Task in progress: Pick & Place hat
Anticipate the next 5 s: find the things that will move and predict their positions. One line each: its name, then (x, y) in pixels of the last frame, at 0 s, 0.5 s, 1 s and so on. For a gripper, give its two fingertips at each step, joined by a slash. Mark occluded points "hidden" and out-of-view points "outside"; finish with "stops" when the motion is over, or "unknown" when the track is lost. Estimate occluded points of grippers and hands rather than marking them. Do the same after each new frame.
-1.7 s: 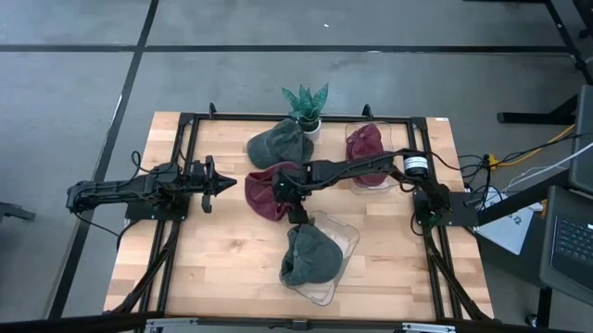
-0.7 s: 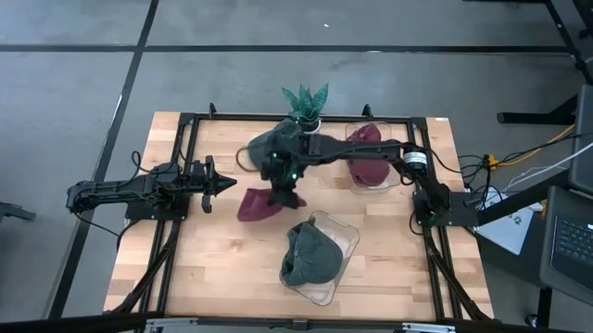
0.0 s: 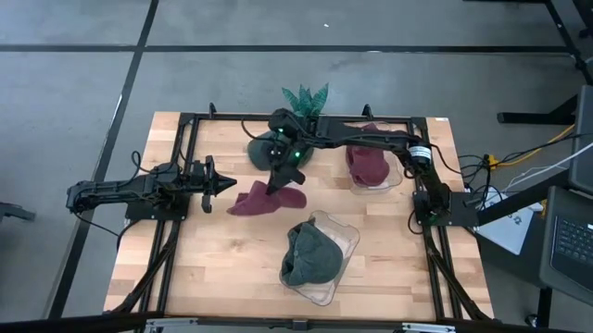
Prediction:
maroon cap: (267, 199) (275, 195) (298, 183) (333, 179) (358, 176) (360, 176) (362, 176) (359, 166) (358, 152) (361, 146) (359, 141)
maroon cap: (367, 155) (367, 155) (367, 155) (367, 155) (367, 155) (367, 155) (367, 155) (369, 149) (375, 140) stops
clear plastic container: (372, 158) (372, 158) (372, 158) (372, 158) (372, 158) (372, 158) (372, 158) (375, 153) (381, 146) stops
robot's right gripper: (268, 195)/(267, 195) (272, 192)/(272, 192) (303, 177)/(303, 176) (343, 168)/(343, 167) (374, 175)/(373, 174) (373, 176)/(372, 175) (378, 172)/(377, 171) (372, 163)/(371, 162) (373, 151)/(372, 150) (382, 141)/(381, 140) (372, 137)/(371, 137)

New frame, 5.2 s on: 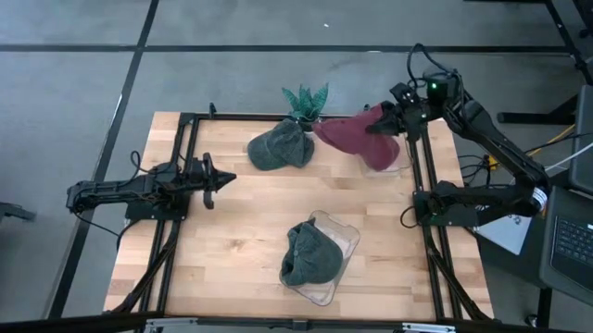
maroon cap: (358, 138) (341, 147) (324, 156) (308, 163) (301, 165) (290, 170) (267, 191) (263, 193) (270, 171) (283, 169) (284, 169)
robot's left gripper: (237, 176)/(237, 177) (232, 162)/(232, 162) (231, 164)/(231, 165) (247, 153)/(248, 164) (264, 149)/(265, 166) (271, 161)/(269, 174) (267, 181)/(267, 181) (267, 178)/(267, 178) (273, 158)/(273, 158) (286, 156)/(286, 156) (290, 156)/(290, 156)
robot's right gripper: (366, 132)/(366, 131) (348, 137)/(348, 137) (331, 147)/(330, 147) (317, 154)/(317, 154) (307, 157)/(307, 157) (303, 161)/(303, 161) (299, 155)/(298, 154) (297, 162)/(298, 155) (290, 165)/(293, 153) (286, 168)/(292, 151) (283, 164)/(288, 151)

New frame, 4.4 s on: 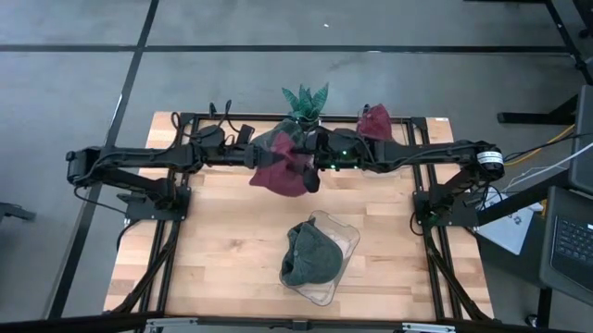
maroon cap: (283, 168) (284, 169) (285, 170) (286, 171) (319, 156) (351, 142) (370, 137) (374, 137) stops
robot's right gripper: (287, 167)/(292, 151) (282, 165)/(288, 150) (285, 160)/(286, 159) (292, 163)/(292, 163) (316, 148)/(317, 147) (355, 130)/(355, 129) (384, 129)/(384, 128) (382, 131)/(383, 130) (387, 126)/(387, 125) (388, 129)/(388, 128) (387, 132)/(388, 132)

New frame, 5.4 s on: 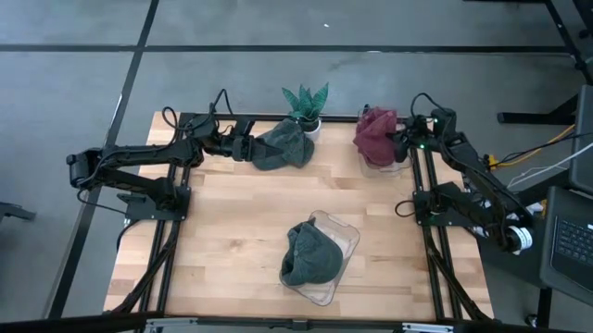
robot's left gripper: (283, 151)/(279, 152) (283, 152)/(279, 152) (283, 152)/(279, 152) (283, 153)/(279, 153) (284, 159)/(280, 159) (284, 165)/(280, 167) (286, 157)/(282, 163) (285, 167)/(283, 174) (283, 172)/(281, 180) (277, 161)/(280, 168) (269, 156)/(274, 164)
robot's right gripper: (387, 133)/(387, 133) (386, 141)/(387, 140) (384, 142)/(388, 136) (385, 134)/(393, 125) (389, 117)/(396, 110) (382, 122)/(386, 115) (365, 147)/(367, 139) (347, 179)/(347, 170) (341, 181)/(341, 170) (343, 180)/(342, 165) (347, 181)/(347, 167)

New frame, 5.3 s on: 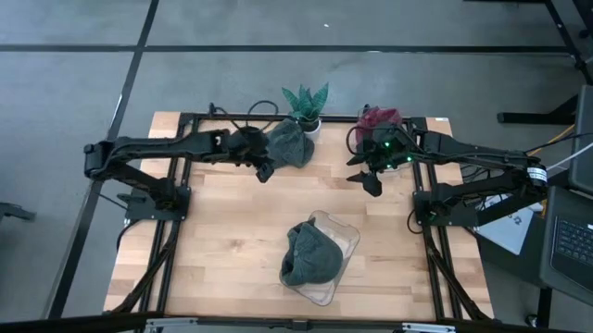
dark green cap: (281, 146) (281, 146) (281, 146) (280, 147) (273, 157) (268, 174) (274, 181) (284, 174) (289, 174) (291, 175) (299, 172)
robot's left gripper: (268, 153)/(274, 161) (275, 145)/(280, 154) (273, 135)/(279, 145) (273, 136)/(280, 148) (267, 148)/(272, 156) (262, 179)/(262, 180) (270, 176)/(271, 176) (281, 169)/(282, 169) (287, 169)/(288, 170) (288, 168)/(288, 169) (290, 174)/(291, 177)
robot's right gripper: (347, 180)/(348, 165) (346, 174)/(349, 160) (347, 174)/(350, 160) (347, 173)/(350, 160) (347, 174)/(351, 160) (348, 174)/(351, 161) (335, 172)/(341, 162) (314, 174)/(320, 168) (310, 165)/(316, 159) (309, 167)/(313, 164) (311, 168)/(311, 167)

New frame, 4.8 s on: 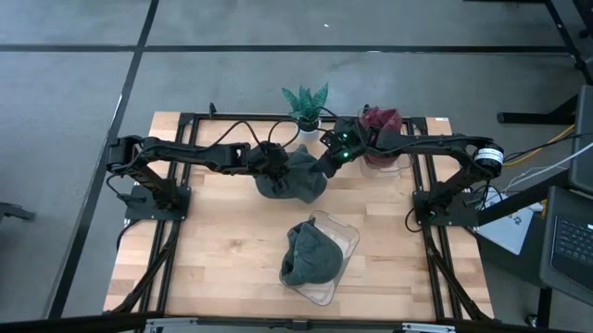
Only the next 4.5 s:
dark green cap: (292, 176) (310, 167) (310, 171) (307, 178) (302, 185) (299, 186) (297, 185) (301, 178) (304, 160) (301, 138)
robot's left gripper: (288, 168)/(289, 170) (289, 167)/(292, 174) (295, 135)/(299, 147) (299, 139)/(300, 151) (307, 147)/(306, 158) (308, 153)/(304, 163) (305, 159)/(305, 161) (306, 158)/(306, 158) (306, 135)/(306, 135) (297, 110)/(297, 110)
robot's right gripper: (310, 170)/(311, 169) (319, 160)/(319, 159) (317, 158)/(317, 157) (312, 167)/(311, 165) (307, 172)/(306, 170) (305, 171)/(304, 169) (305, 171)/(304, 169) (311, 169)/(309, 163) (324, 160)/(327, 150) (315, 130)/(320, 119)

